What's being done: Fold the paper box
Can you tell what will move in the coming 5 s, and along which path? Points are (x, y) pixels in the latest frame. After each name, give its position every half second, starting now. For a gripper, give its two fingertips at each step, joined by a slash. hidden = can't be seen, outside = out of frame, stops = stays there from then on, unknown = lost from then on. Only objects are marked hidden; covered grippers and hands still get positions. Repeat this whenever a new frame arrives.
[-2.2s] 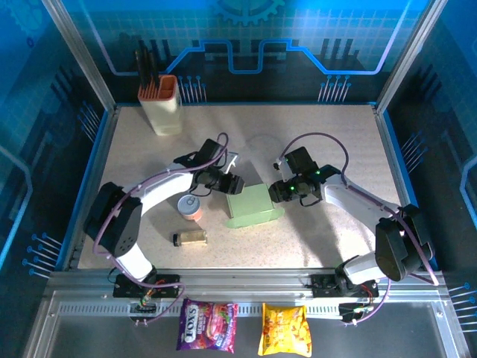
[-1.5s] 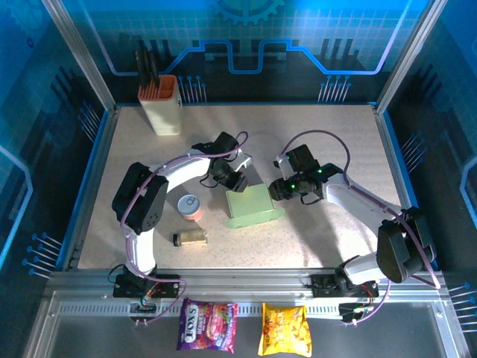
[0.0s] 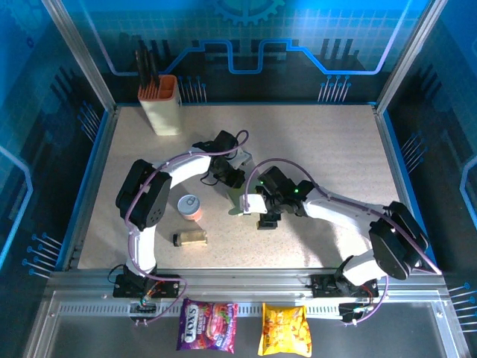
light green paper box: (252, 201) (252, 200) (253, 196) (255, 195) (256, 193) stops
robot's left gripper: (240, 184)/(241, 185) (239, 183)/(240, 184) (239, 185)/(240, 185) (238, 183)/(239, 184) (219, 169)/(222, 170) (209, 168)/(216, 169) (221, 188)/(230, 189) (229, 191)/(238, 191) (231, 192)/(239, 191) (230, 190)/(237, 190) (233, 188)/(237, 188)
robot's right gripper: (259, 222)/(257, 198) (257, 213)/(253, 194) (254, 208)/(250, 191) (253, 203)/(250, 190) (250, 196)/(250, 184) (253, 199)/(254, 185) (262, 194)/(265, 178) (269, 191)/(273, 177) (273, 190)/(276, 179) (276, 190)/(279, 181) (276, 189)/(278, 183)

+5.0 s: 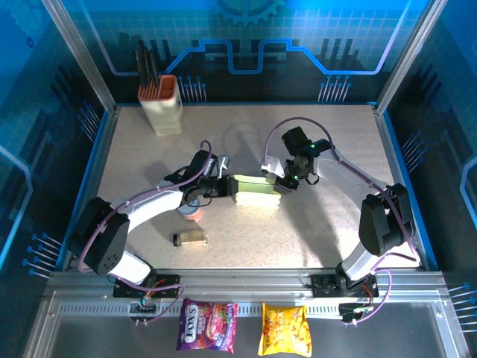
light green paper box: (258, 192) (258, 192) (259, 192) (259, 192) (259, 192) (258, 192) (251, 192) (242, 193) stops
robot's left gripper: (233, 188)/(237, 188) (223, 176)/(235, 179) (238, 162)/(247, 180) (256, 168)/(255, 190) (258, 182)/(256, 199) (257, 185)/(255, 195) (250, 185)/(249, 194) (238, 186)/(239, 197) stops
robot's right gripper: (276, 189)/(278, 183) (274, 190)/(277, 181) (277, 183)/(284, 170) (295, 182)/(305, 169) (296, 181)/(306, 168) (296, 181)/(306, 169) (291, 181)/(301, 171) (271, 183)/(280, 177) (263, 187)/(272, 180) (263, 184)/(271, 177) (262, 181)/(268, 174)

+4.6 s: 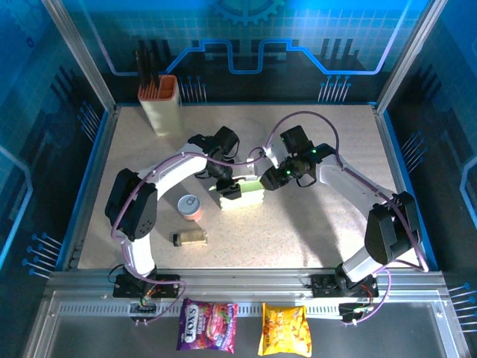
robot's left gripper: (238, 185)/(239, 196) (238, 187)/(239, 196) (238, 187)/(239, 197) (238, 187)/(239, 197) (238, 187)/(239, 197) (238, 187)/(239, 197) (239, 188)/(240, 198) (240, 184)/(241, 197) (235, 169)/(240, 185) (209, 162)/(225, 168) (208, 179)/(223, 178)
robot's right gripper: (263, 183)/(271, 175) (262, 181)/(268, 176) (262, 183)/(265, 181) (261, 187)/(265, 185) (262, 188)/(268, 185) (263, 185)/(264, 184) stops

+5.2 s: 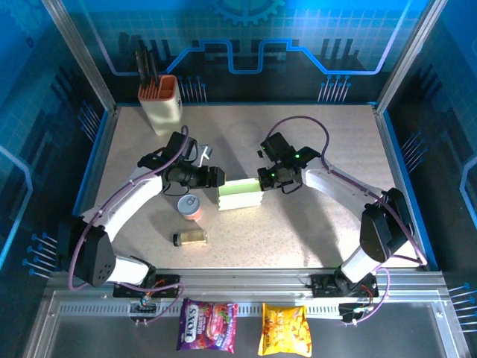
robot's left gripper: (209, 183)/(224, 182) (215, 189)/(225, 188) (212, 194)/(224, 192) (217, 194)/(222, 193) (219, 194)/(220, 194) (221, 197)/(223, 197) (218, 196)/(225, 195) (223, 184)/(228, 184) (224, 192)/(228, 192) stops

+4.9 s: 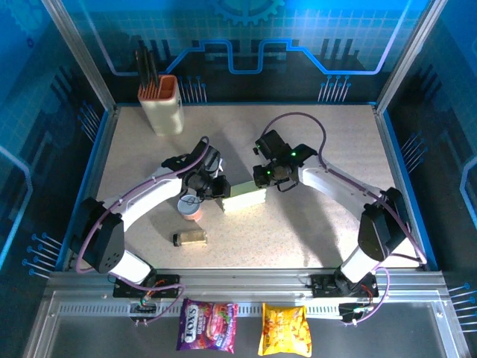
light green paper box: (244, 196) (244, 196) (243, 196) (243, 196) (243, 195) (243, 195) (243, 195) (243, 184) (244, 163) (243, 148) (241, 158)
robot's left gripper: (225, 196)/(229, 195) (225, 196)/(226, 196) (224, 188)/(228, 188) (214, 184)/(223, 183) (217, 187)/(224, 186) (222, 185)/(223, 185) (215, 187)/(228, 183) (220, 189)/(233, 183) (223, 154)/(237, 149) (224, 141)/(238, 137) (221, 165)/(234, 161)
robot's right gripper: (258, 181)/(262, 180) (261, 185)/(262, 184) (266, 189)/(269, 189) (263, 188)/(272, 187) (264, 192)/(270, 193) (265, 191)/(267, 191) (259, 190)/(272, 192) (252, 185)/(265, 189) (252, 150)/(265, 154) (251, 141)/(264, 143) (248, 157)/(262, 159)

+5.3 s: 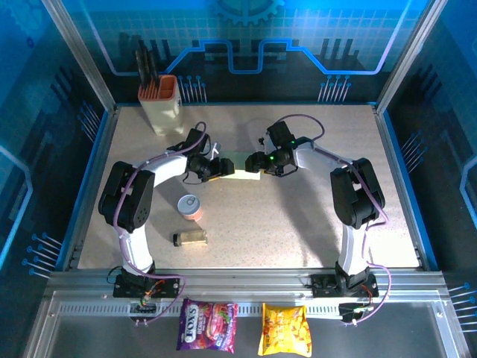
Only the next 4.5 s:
light green paper box: (240, 166) (240, 168) (239, 166) (212, 162) (178, 155) (166, 147) stops
robot's left gripper: (219, 177)/(233, 173) (217, 174)/(232, 170) (219, 168)/(228, 165) (194, 163)/(203, 159) (156, 160)/(165, 154) (146, 147)/(153, 141) (144, 156)/(156, 144) (143, 153)/(160, 139) (160, 168)/(183, 162) (159, 171)/(182, 169)
robot's right gripper: (248, 170)/(261, 172) (249, 172)/(262, 174) (253, 172)/(260, 173) (227, 168)/(234, 169) (189, 161)/(196, 162) (176, 153)/(184, 154) (174, 156)/(189, 158) (198, 161)/(217, 161) (257, 159)/(279, 154) (304, 176)/(328, 171)

